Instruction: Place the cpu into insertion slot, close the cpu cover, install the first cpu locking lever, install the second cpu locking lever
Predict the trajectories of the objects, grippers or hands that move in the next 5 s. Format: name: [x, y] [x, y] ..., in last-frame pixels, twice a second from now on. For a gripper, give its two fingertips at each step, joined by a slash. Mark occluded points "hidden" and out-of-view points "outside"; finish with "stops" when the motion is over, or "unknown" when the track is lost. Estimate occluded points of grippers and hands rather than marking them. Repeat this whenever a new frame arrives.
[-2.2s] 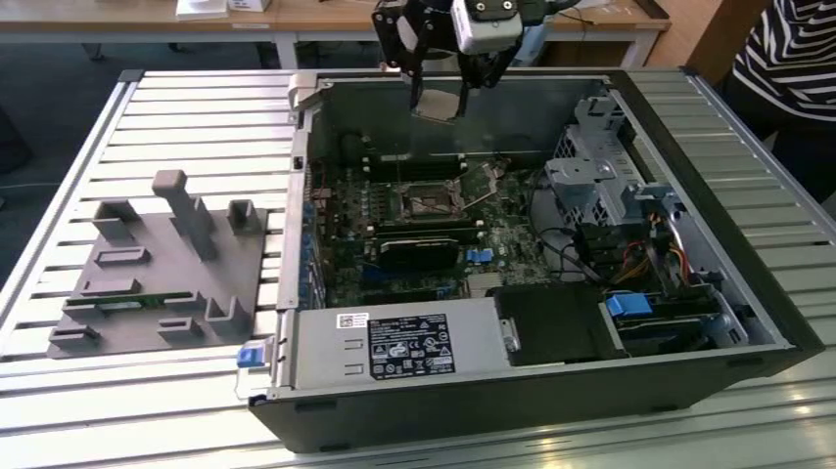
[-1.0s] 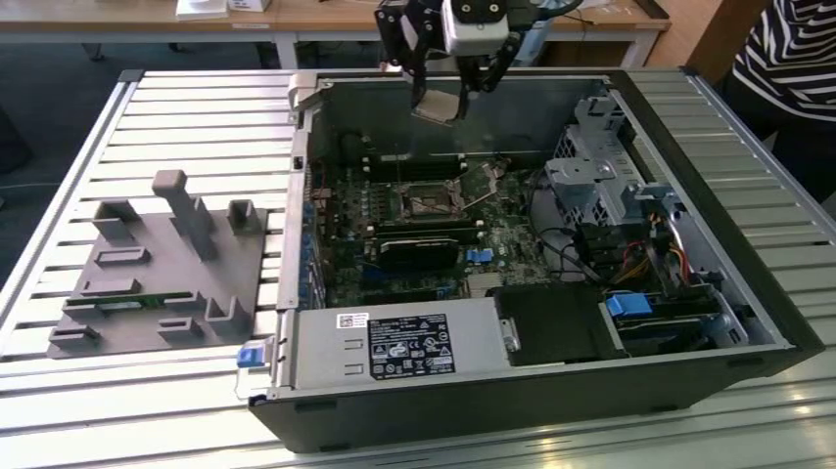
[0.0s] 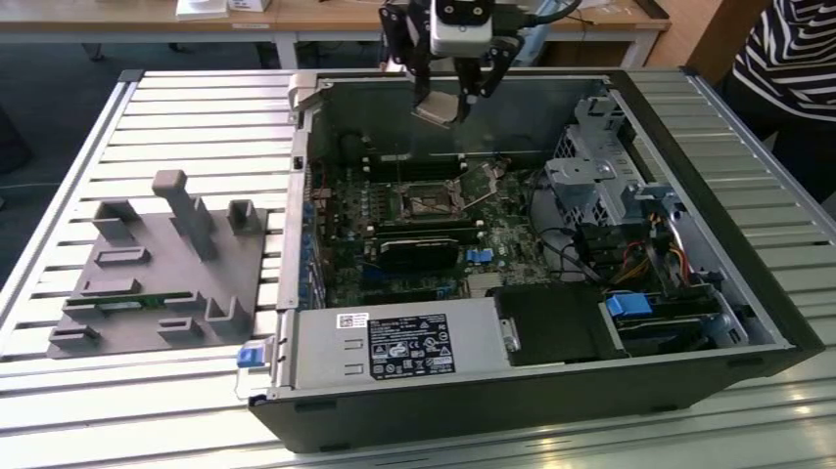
gripper: [459, 129]/[424, 115] [459, 131]/[425, 115] [459, 132]/[427, 116] [459, 134]/[428, 116] [459, 136]/[429, 117] [458, 138]/[431, 118] [458, 140]/[433, 119] [457, 143]/[434, 120] [457, 145]/[436, 122] stops

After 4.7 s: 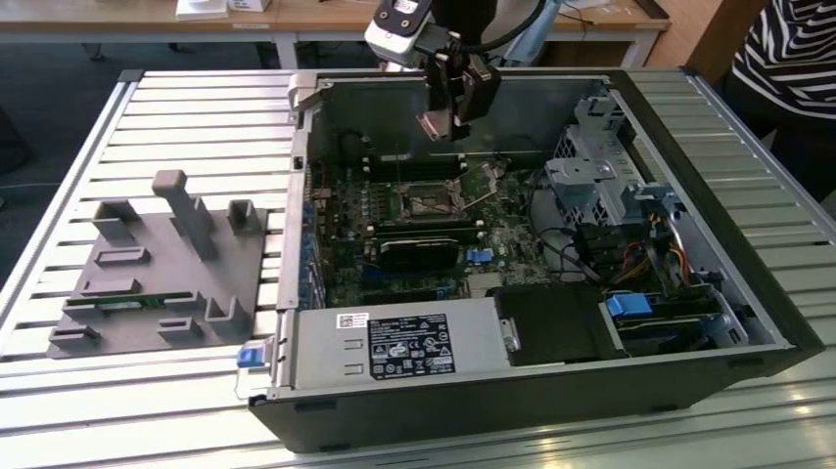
silver cpu chip: [440, 124] [440, 127] [439, 131] [438, 134] [438, 138] stops
gripper: [455, 149]/[438, 125] [454, 152]/[439, 127] [451, 164]/[437, 139] stops

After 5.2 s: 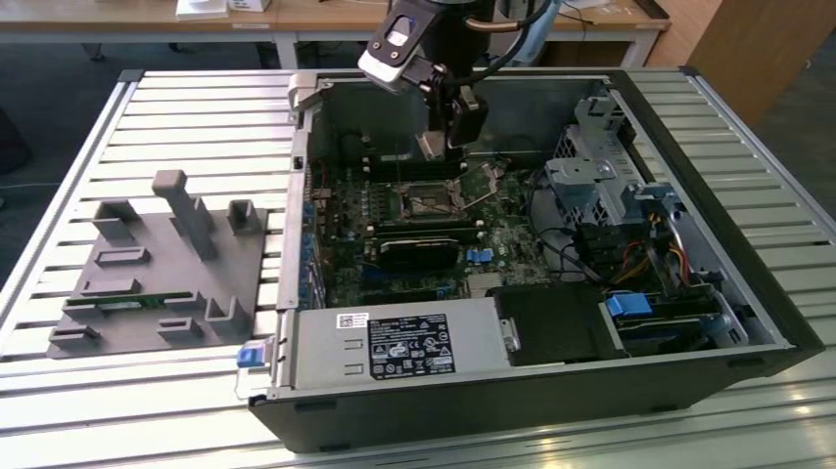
silver cpu chip: [438, 145] [437, 149] [436, 153] [436, 155] [436, 156] [436, 158] [436, 160] [436, 162] stops
gripper: [450, 169]/[437, 145] [449, 172]/[437, 147] [448, 177]/[437, 152] [449, 179]/[438, 154] [447, 179]/[437, 155] [446, 183]/[437, 159] [445, 184]/[436, 160] [444, 186]/[436, 162] stops

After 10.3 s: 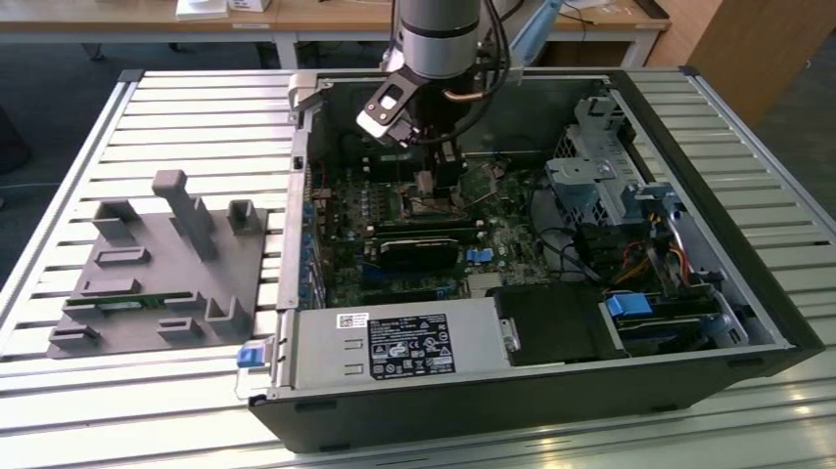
silver cpu chip: [431, 182] [430, 187] [430, 191] [429, 194] [429, 196] stops
gripper: [439, 205]/[433, 182] [439, 208]/[432, 185] [437, 212]/[431, 189] [435, 214]/[429, 191] [434, 216]/[429, 193] stops

